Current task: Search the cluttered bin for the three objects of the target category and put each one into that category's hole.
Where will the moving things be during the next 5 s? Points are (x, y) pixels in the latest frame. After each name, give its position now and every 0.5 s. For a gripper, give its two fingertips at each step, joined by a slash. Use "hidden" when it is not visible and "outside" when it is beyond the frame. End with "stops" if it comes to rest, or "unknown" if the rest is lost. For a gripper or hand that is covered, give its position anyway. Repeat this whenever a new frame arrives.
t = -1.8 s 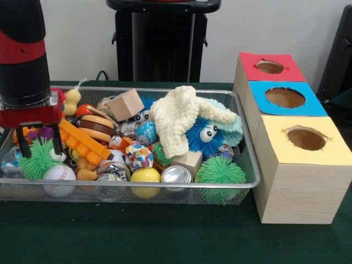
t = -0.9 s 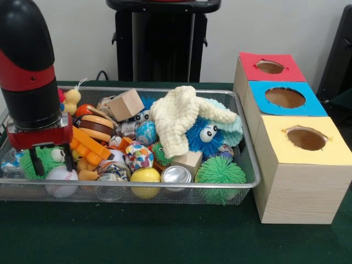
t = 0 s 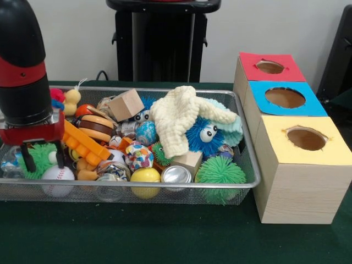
green spiky ball with eyes: (40, 161) (41, 160) (39, 160) (41, 160) (47, 160) (48, 159) (49, 161) (46, 165) (45, 166) stops
gripper: (56, 170)/(33, 174) (39, 159)/(16, 162) (33, 158)/(11, 161) (38, 157)/(16, 160) (54, 154)/(33, 158) (58, 153)/(36, 157) (57, 158)/(35, 161) (53, 179)/(32, 182) (49, 180)/(37, 182) (38, 182)/(38, 182) (37, 181)/(37, 181)

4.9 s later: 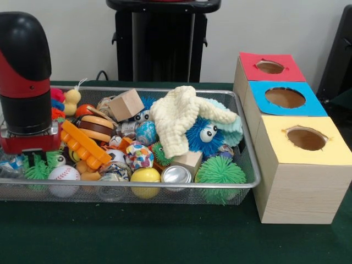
green spiky ball with eyes: (43, 166) (43, 165) (44, 163) (47, 160) (49, 158) (52, 155) (55, 152) (56, 147) (56, 142) (56, 140) (58, 140)
long orange building block: (85, 144) (85, 144) (85, 144) (85, 144) (85, 145) (86, 146) (89, 145) (90, 143) (90, 140) stops
gripper: (38, 182)/(38, 182) (37, 179)/(37, 179) (37, 175)/(37, 175) (43, 168)/(43, 168) (49, 163)/(49, 163) (53, 159)/(53, 159) (59, 155)/(59, 155) (60, 147)/(60, 147) (57, 141)/(57, 141) (57, 139)/(57, 139) (60, 138)/(60, 138)

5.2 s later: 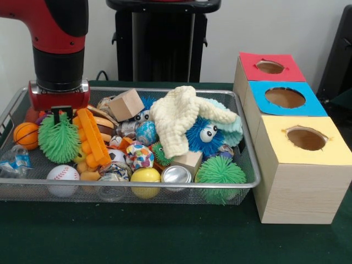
green spiky ball with eyes: (59, 139) (59, 139) (59, 139) (59, 139) (59, 139) (58, 135) (55, 125) (36, 94) (24, 61) (41, 51) (89, 56)
gripper: (61, 138)/(61, 138) (61, 138)/(61, 138) (61, 138)/(61, 138) (61, 138)/(61, 138) (61, 138)/(61, 138) (58, 136)/(58, 136) (54, 123)/(54, 123) (33, 93)/(33, 93) (14, 58)/(14, 58) (39, 49)/(39, 49) (88, 55)/(88, 55)

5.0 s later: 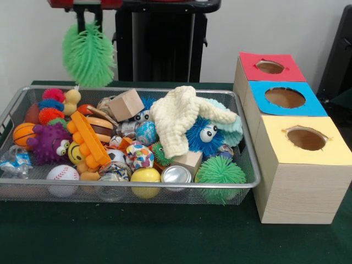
green spiky ball with eyes: (89, 56) (117, 60) (118, 59) (112, 57) (108, 56) (109, 58) (114, 62) (116, 64) (120, 80) (113, 138) (117, 133)
gripper: (86, 55)/(86, 55) (116, 59)/(116, 59) (118, 58)/(118, 58) (111, 55)/(111, 55) (107, 55)/(107, 55) (107, 57)/(107, 57) (114, 61)/(114, 61) (115, 64)/(115, 64) (122, 65)/(120, 65) (132, 63)/(108, 66) (134, 63)/(109, 65)

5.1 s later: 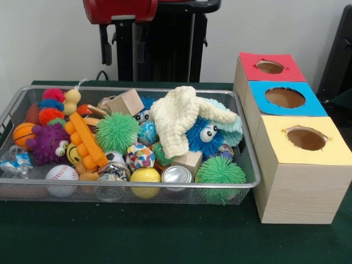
gripper: (133, 63)/(109, 66) (120, 66)/(95, 68) (101, 76)/(76, 79) (79, 85)/(54, 87) (65, 93)/(40, 95) (53, 107)/(28, 108) (42, 118)/(16, 119) (35, 119)/(9, 120) (31, 124)/(5, 125) (26, 139)/outside (20, 141)/outside

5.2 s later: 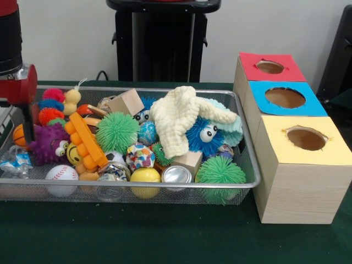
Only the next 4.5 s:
gripper: (20, 144)/outside (35, 158)/(7, 160) (41, 161)/(14, 163) (41, 161)/(13, 163) (38, 183)/(11, 185) (43, 222)/(19, 224) (34, 225)/(9, 226) outside outside outside

